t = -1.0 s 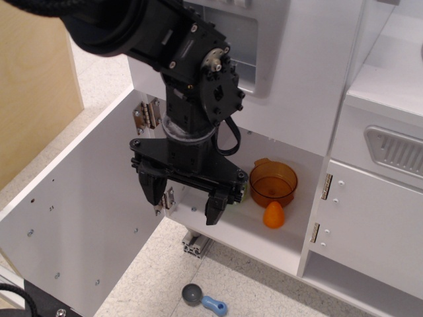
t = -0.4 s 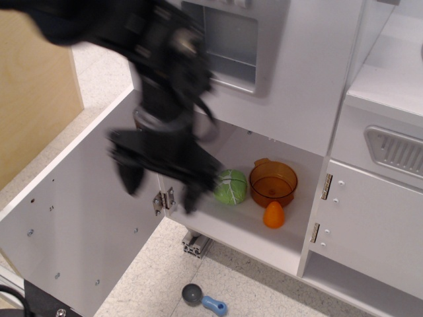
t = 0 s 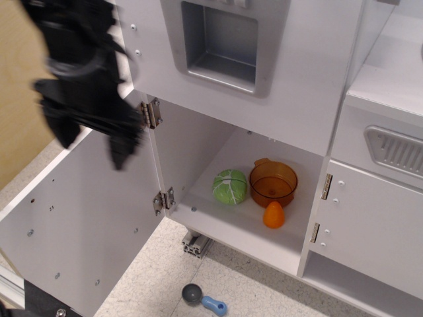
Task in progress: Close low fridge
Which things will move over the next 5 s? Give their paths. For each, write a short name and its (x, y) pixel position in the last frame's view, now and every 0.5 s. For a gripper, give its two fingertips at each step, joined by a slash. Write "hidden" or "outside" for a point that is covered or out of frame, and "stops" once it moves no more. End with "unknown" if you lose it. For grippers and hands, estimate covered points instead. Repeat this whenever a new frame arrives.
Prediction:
white lower fridge door: (91, 207) (91, 207) (91, 207) (111, 220) (156, 231) (177, 228) (181, 226) (182, 226) (186, 225) (205, 213) (223, 198)
black robot gripper: (66, 147)/(119, 169) (25, 142)/(71, 161) (33, 163)/(75, 181) (65, 191)/(114, 212) (109, 203)/(161, 219) (124, 182)/(177, 197) (77, 207)/(124, 228) (86, 221)/(131, 241) (123, 221)/(168, 236) (157, 216)/(203, 226) (192, 209)/(239, 215)

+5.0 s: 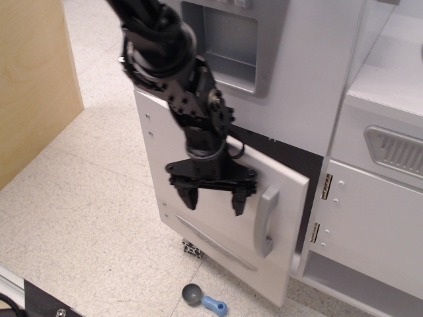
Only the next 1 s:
white lower fridge door: (223, 198) (229, 190) (229, 190)
black robot gripper: (192, 209)/(239, 215) (210, 201)/(255, 204) (207, 209)/(252, 214)

